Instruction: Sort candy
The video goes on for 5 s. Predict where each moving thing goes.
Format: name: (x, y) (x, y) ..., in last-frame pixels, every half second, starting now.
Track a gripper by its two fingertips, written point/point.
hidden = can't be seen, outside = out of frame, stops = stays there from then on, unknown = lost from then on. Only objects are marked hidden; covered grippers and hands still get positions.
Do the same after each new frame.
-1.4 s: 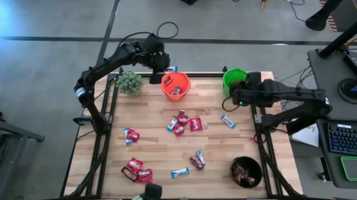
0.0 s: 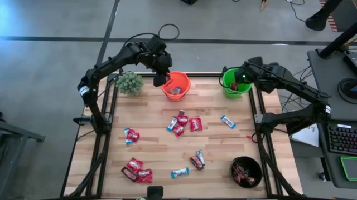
robot's left gripper: (169, 73)/(169, 76) (166, 73)/(166, 78) (161, 65)/(161, 71) (158, 67)/(158, 72) (155, 65)/(155, 71) (154, 66)/(154, 71) stops
robot's right gripper: (249, 68)/(254, 67) (241, 77)/(245, 75) (224, 87)/(231, 83) (207, 104)/(213, 100) (202, 117)/(207, 113) (192, 119)/(197, 116) (192, 125)/(197, 122) (193, 127)/(198, 124) (193, 127)/(198, 125) (197, 126)/(198, 126) (200, 123)/(200, 123)

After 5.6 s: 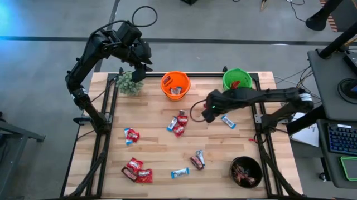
red candy packet: hidden (221, 91) (228, 84) (235, 78) (240, 73) (238, 78) (235, 83) (233, 87) stops
robot's left gripper: (152, 65)/(152, 70) (152, 65)/(152, 70) (151, 65)/(152, 70) (151, 65)/(152, 70) (151, 65)/(152, 70) (150, 63)/(151, 68) (149, 62)/(151, 70) (158, 79)/(158, 86) (158, 95)/(157, 102) (166, 103)/(164, 110) (174, 106)/(172, 113)
robot's right gripper: (212, 110)/(212, 110) (225, 96)/(225, 96) (233, 84)/(233, 84) (242, 76)/(242, 76) (243, 76)/(243, 76) (241, 76)/(245, 74) stops

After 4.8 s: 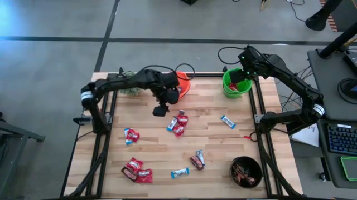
red candy packet: (182, 120) (182, 120) (182, 120) (182, 120) (182, 120) (183, 120) (183, 119) (184, 117) (193, 106) (193, 93) (199, 83)
robot's left gripper: (171, 104)/(169, 111) (177, 108)/(175, 114) (181, 113)/(179, 119) (183, 114)/(181, 121) (185, 115)/(183, 122) (184, 117)/(183, 123) (183, 117)/(182, 122) (182, 118)/(182, 118) (191, 108)/(191, 108) (192, 92)/(192, 92) (198, 84)/(198, 84)
robot's right gripper: (239, 76)/(244, 75) (239, 76)/(244, 75) (238, 76)/(243, 75) (238, 76)/(243, 75) (238, 76)/(243, 75) (238, 76)/(243, 75) (238, 77)/(243, 75) (239, 77)/(244, 76) (243, 79)/(248, 77) (241, 80)/(245, 80) (225, 74)/(227, 72)

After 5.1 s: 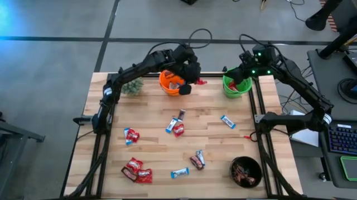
red candy packet: (201, 82) (209, 72) (210, 68) (209, 68) (209, 68) (208, 68) (208, 68) (208, 67) (208, 66) (208, 66) (222, 66)
robot's left gripper: (200, 82)/(200, 82) (209, 73)/(209, 73) (210, 68)/(210, 68) (210, 68)/(210, 68) (210, 69)/(210, 69) (209, 70)/(209, 70) (209, 70)/(209, 70) (210, 69)/(210, 69) (210, 68)/(210, 69) (210, 67)/(209, 71) (204, 71)/(202, 77)
robot's right gripper: (224, 74)/(227, 72) (219, 76)/(220, 73) (214, 72)/(215, 67) (212, 72)/(213, 68) (212, 73)/(213, 69) (212, 70)/(213, 65) (209, 69)/(210, 65) (210, 67)/(210, 66) (210, 66)/(210, 66) (211, 65)/(211, 65) (224, 65)/(224, 65)

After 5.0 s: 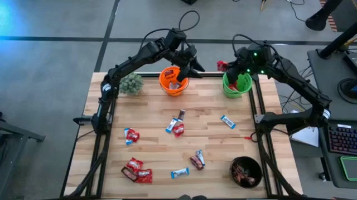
red candy packet: (222, 66) (233, 71) (239, 73) (238, 73) (237, 74) (237, 74) hidden hidden hidden (238, 87) (238, 87)
robot's left gripper: (204, 71)/(202, 77) (192, 82)/(190, 87) (180, 87)/(179, 92) (173, 83)/(172, 89) (171, 82)/(171, 88) (171, 82)/(171, 88) (171, 82)/(171, 88) (171, 82)/(171, 88) (167, 84)/(168, 90) (150, 93)/(152, 98) (140, 104)/(142, 110)
robot's right gripper: (224, 65)/(224, 65) (242, 72)/(242, 72) (242, 75)/(242, 75) (240, 75)/(242, 73) (239, 76)/(240, 75) (240, 74)/(241, 73) (240, 75)/(242, 72) (233, 83)/(236, 79) (228, 84)/(231, 81) (226, 82)/(229, 79) (226, 82)/(229, 79)

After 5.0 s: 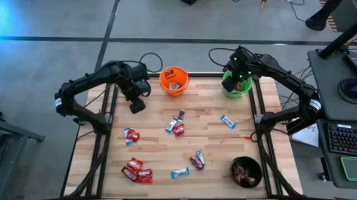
robot's left gripper: (140, 104)/(142, 110) (137, 117)/(139, 123) (134, 129)/(135, 136) (136, 140)/(135, 148) (132, 142)/(131, 152) (134, 143)/(133, 152) (136, 154)/(134, 163) (134, 160)/(131, 169) (134, 162)/(131, 171) (134, 164)/(133, 167) (133, 163)/(133, 163)
robot's right gripper: (226, 82)/(229, 79) (226, 82)/(229, 79) (226, 83)/(228, 81) (225, 86)/(228, 85) (225, 89)/(227, 88) (224, 93)/(226, 92) (223, 94)/(226, 93) (223, 94)/(226, 93) (223, 94)/(226, 93) (223, 94)/(225, 93) (221, 97)/(223, 96)

